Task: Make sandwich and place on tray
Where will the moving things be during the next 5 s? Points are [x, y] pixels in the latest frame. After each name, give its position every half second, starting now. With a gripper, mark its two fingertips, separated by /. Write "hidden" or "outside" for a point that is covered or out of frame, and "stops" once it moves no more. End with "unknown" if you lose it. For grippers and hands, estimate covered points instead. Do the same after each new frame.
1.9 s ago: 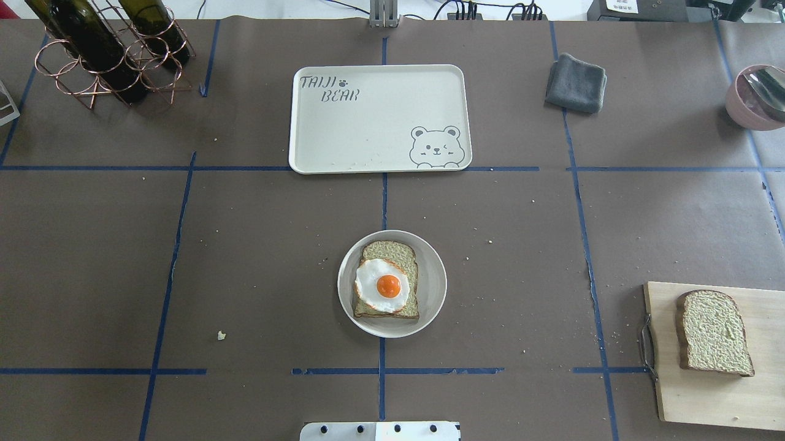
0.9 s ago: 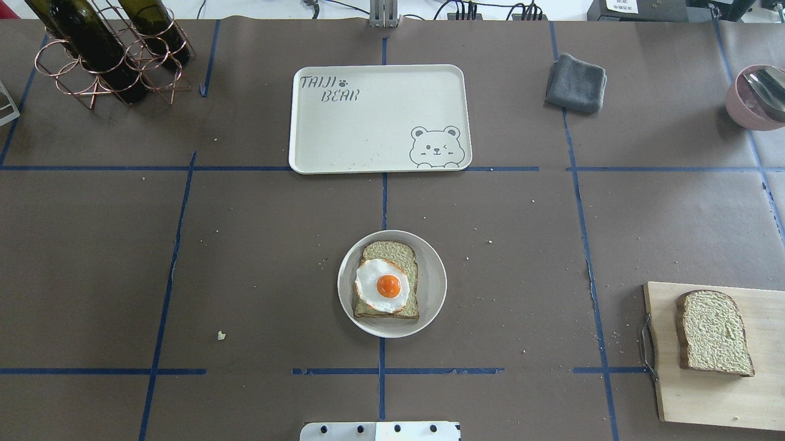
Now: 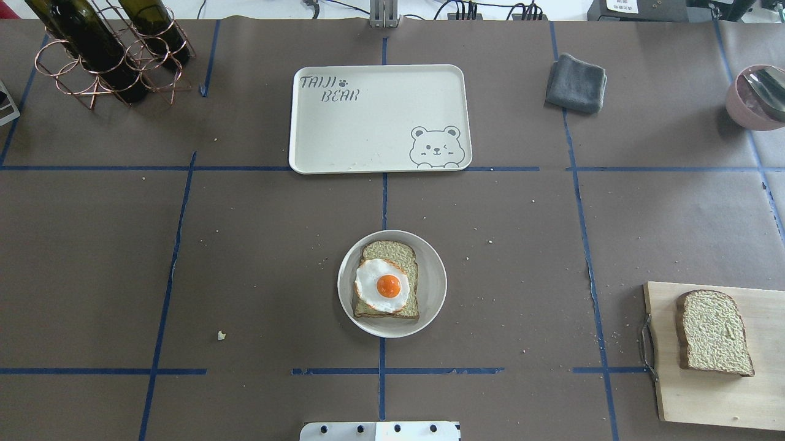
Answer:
slice of brown bread: [714, 333] [714, 333] [714, 333] [714, 333] [714, 333] [714, 333] [718, 333] [709, 332] [701, 328] [692, 311] [660, 270]
robot's right gripper: outside [757, 267]/outside [727, 306]/[769, 310] [724, 325]/[766, 327] [727, 335]/[762, 336] [721, 338]/[753, 338] [725, 338]/[742, 338] [722, 335]/[734, 335] [721, 329]/[727, 329] [718, 319]/[721, 319] [690, 274]/[693, 275]

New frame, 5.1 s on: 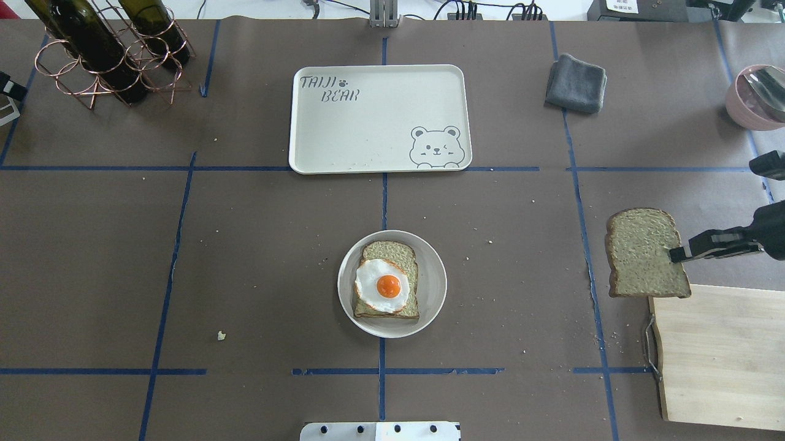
slice of brown bread: [646, 255] [523, 209] [405, 243] [393, 263] [384, 277] stops
robot's left gripper: outside/[23, 96] outside/[23, 97] outside/[23, 97] outside/[23, 96] outside/[23, 96] outside/[42, 91] [105, 127]/[149, 133] [219, 205]/[266, 205] [291, 257]/[322, 256] [315, 278]/[340, 277] [327, 282]/[348, 282]
robot's right gripper: [668, 255]/[671, 255] [540, 206]/[543, 206] [432, 243]/[436, 243] [408, 267]/[411, 267] [406, 278]/[412, 279] [408, 254]/[437, 257] [453, 208]/[500, 216] [536, 192]/[587, 190] [608, 184]/[658, 177] [640, 176]/[689, 170] [645, 173]/[695, 167]

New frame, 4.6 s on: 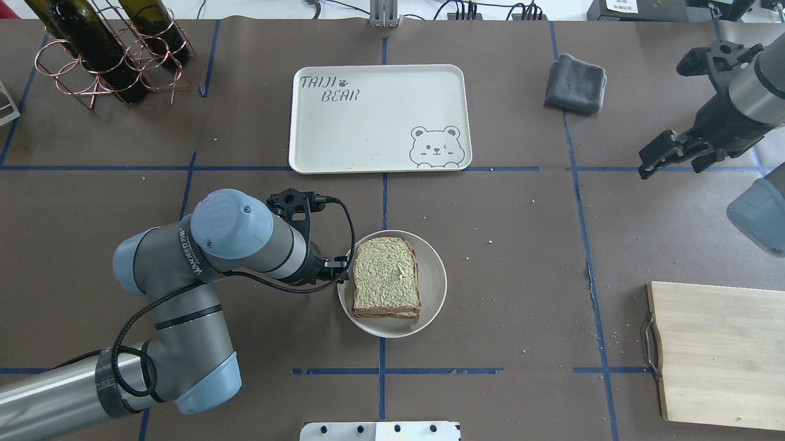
slice of brown bread: [385, 276] [385, 276] [385, 276] [391, 256] [397, 236] [401, 212] [391, 161] [380, 109] [374, 99] stops
round white plate: [391, 284] [391, 284] [391, 284] [398, 264] [405, 244] [409, 219] [398, 167] [387, 115] [379, 105] stops
bread slice with fried egg: [386, 282] [386, 282] [386, 282] [393, 263] [400, 245] [405, 222] [395, 171] [385, 120] [379, 110] stops
robot's left gripper: [317, 279]/[342, 278] [329, 283]/[348, 282] [336, 282]/[350, 281] [344, 281]/[346, 281] [356, 260]/[358, 259] [361, 215]/[363, 214] [359, 161]/[360, 160] [354, 141]/[355, 139] [350, 140]/[354, 135] [331, 148]/[354, 119] [275, 153]/[313, 128]
robot's right gripper: [641, 175]/[690, 169] [646, 172]/[695, 167] [649, 172]/[698, 167] [651, 171]/[700, 166] [669, 169]/[718, 164] [741, 178]/outside outside outside outside outside outside

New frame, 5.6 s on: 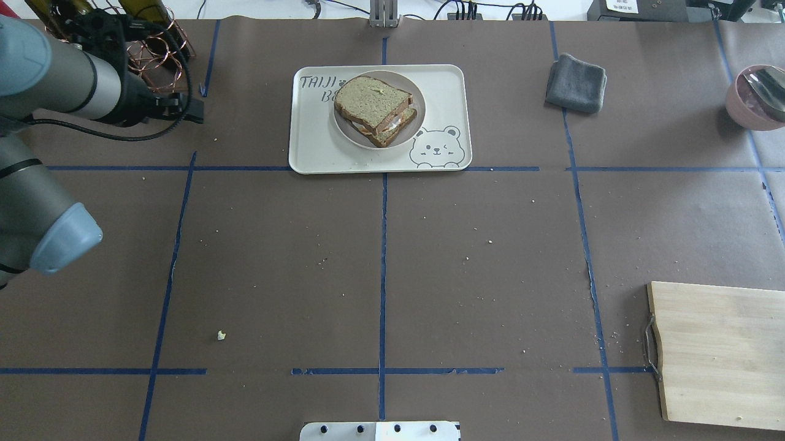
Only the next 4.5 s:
robot's left gripper: [150, 117]/[200, 118] [9, 85]/[61, 103] outside outside outside outside outside stops

